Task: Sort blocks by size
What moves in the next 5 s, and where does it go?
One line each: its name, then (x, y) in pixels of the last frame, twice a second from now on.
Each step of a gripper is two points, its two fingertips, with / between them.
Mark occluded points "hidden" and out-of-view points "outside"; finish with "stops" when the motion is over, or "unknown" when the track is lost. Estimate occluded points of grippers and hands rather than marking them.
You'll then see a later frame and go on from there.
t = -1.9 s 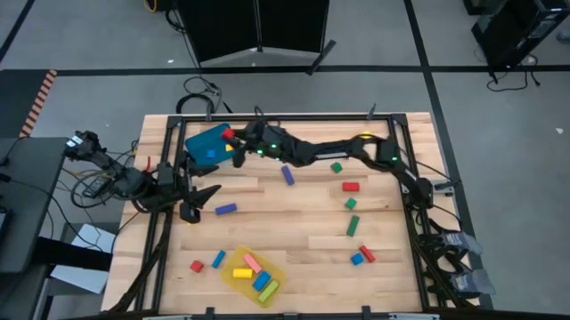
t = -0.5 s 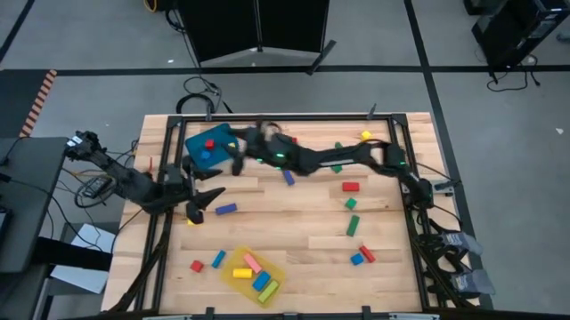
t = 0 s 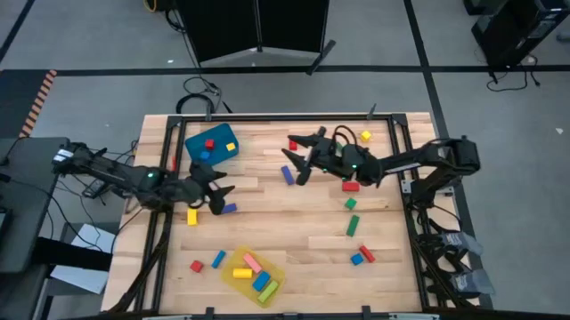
long purple block: (226, 209) (226, 209) (226, 209) hidden hidden (245, 250) (247, 265) (244, 271) stops
robot's left gripper: (228, 175)/(235, 187) (229, 191)/(235, 203) (222, 200)/(227, 215) (225, 206)/(227, 215) (237, 203)/(239, 209) (246, 252)/(243, 258) (245, 262)/(240, 280) (249, 233)/(245, 254) (244, 206)/(244, 222) stops
robot's right gripper: (283, 149)/(289, 136) (299, 159)/(305, 146) (300, 159)/(305, 146) (300, 159)/(305, 146) (300, 159)/(305, 146) (301, 160)/(306, 146) (300, 162)/(305, 148) (309, 178)/(315, 165) (339, 200)/(346, 186) (347, 208)/(355, 193) (345, 212)/(352, 199)

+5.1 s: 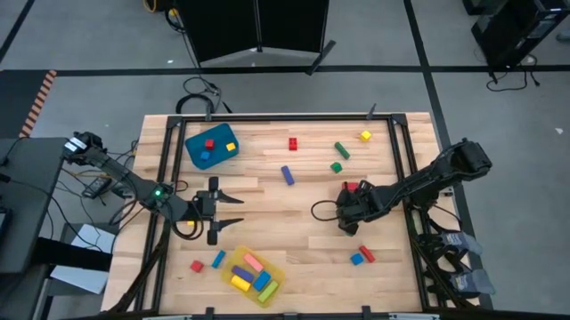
green cube: hidden (314, 202) (281, 184) (245, 161) (224, 145) (219, 140) stops
robot's left gripper: (244, 203)/(244, 219) (244, 203)/(244, 219) (243, 196)/(244, 213) (236, 187)/(237, 204) (231, 184)/(232, 201) (227, 180)/(229, 197) (228, 179)/(230, 195) (227, 175)/(230, 190) (233, 180)/(237, 193) (232, 194)/(236, 207) (206, 207)/(216, 215)
robot's right gripper: (346, 212)/(351, 201) (335, 211)/(338, 204) (277, 184)/(279, 177) (231, 158)/(235, 151) (216, 143)/(220, 137) (212, 137)/(221, 125) (213, 141)/(220, 130) (275, 143)/(283, 132) (310, 159)/(318, 148) (312, 174)/(318, 161) (312, 173)/(319, 161)

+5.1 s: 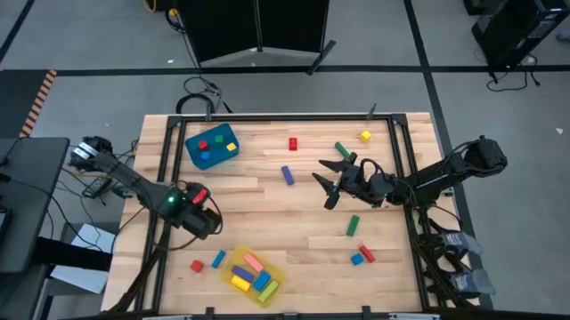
yellow arch block: hidden hidden hidden hidden (208, 215) (223, 219) (242, 258) (248, 270) stops
robot's left gripper: (199, 205)/(210, 213) (185, 209)/(201, 215) (188, 213)/(205, 217) (188, 217)/(205, 219) (200, 218)/(207, 220) (218, 217)/(223, 223) (249, 261)/(246, 269) (248, 268)/(243, 285) (249, 233)/(245, 255) (235, 196)/(237, 213) (228, 187)/(230, 204)
robot's right gripper: (312, 173)/(318, 161) (312, 173)/(318, 161) (312, 173)/(318, 161) (312, 173)/(319, 161) (312, 173)/(319, 160) (312, 172)/(319, 160) (312, 173)/(318, 161) (312, 174)/(318, 162) (311, 163)/(320, 154) (297, 145)/(307, 137) (285, 143)/(299, 136)

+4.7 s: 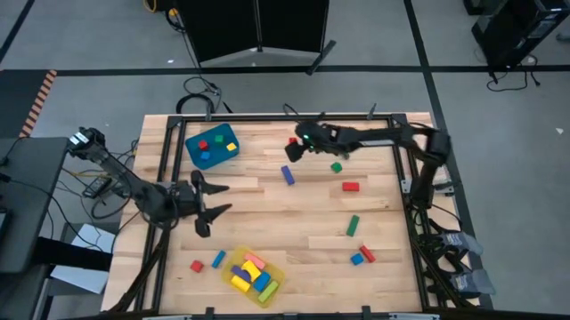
red studded block: (293, 144) (293, 144) hidden hidden hidden (242, 130) (232, 118) (223, 117) (219, 132) (212, 147) (202, 160)
robot's right gripper: (291, 145)/(303, 138) (285, 145)/(300, 138) (288, 148)/(300, 142) (288, 149)/(294, 145) (265, 147)/(271, 143) (242, 133)/(247, 129) (234, 123)/(239, 119) (220, 123)/(224, 119) (213, 136)/(218, 131) (212, 136)/(220, 128) (217, 137)/(225, 127)

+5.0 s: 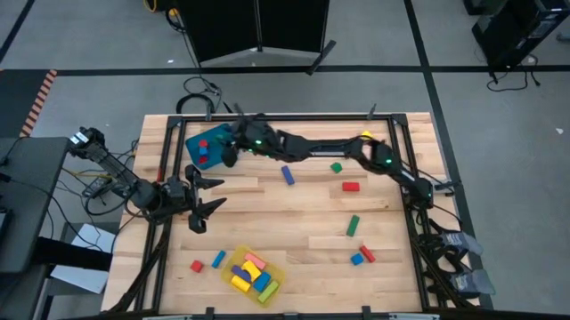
robot's left gripper: (224, 182)/(226, 199) (228, 182)/(231, 198) (232, 189)/(236, 203) (212, 222)/(215, 235) (196, 241)/(200, 255) (195, 257)/(194, 272) (197, 261)/(195, 275) (199, 260)/(196, 275) (196, 254)/(191, 276) (201, 255)/(195, 277) (201, 259)/(196, 278)
robot's right gripper: (217, 137)/(225, 127) (277, 142)/(284, 132) (319, 151)/(326, 142) stops

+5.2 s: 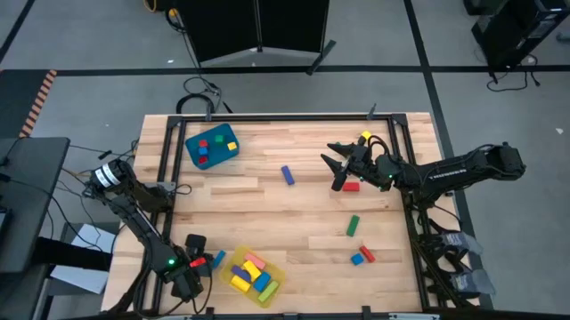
red cube: hidden hidden hidden (214, 192) hidden hidden hidden hidden (221, 150) stops
robot's left gripper: (201, 260)/(196, 276) (201, 265)/(199, 274) (205, 249)/(204, 258) (210, 175)/(216, 181) (209, 141)/(216, 145) (207, 136)/(215, 138) (217, 133)/(231, 141) (233, 149)/(241, 161) (241, 164)/(245, 177) stops
robot's right gripper: (321, 154)/(327, 145) (321, 154)/(327, 145) (321, 155)/(327, 145) (321, 155)/(327, 145) (320, 156)/(326, 145) (320, 158)/(325, 147) (320, 157)/(327, 148) (337, 150)/(347, 144) (337, 153)/(348, 146) (335, 154)/(343, 149) (328, 146)/(331, 144)

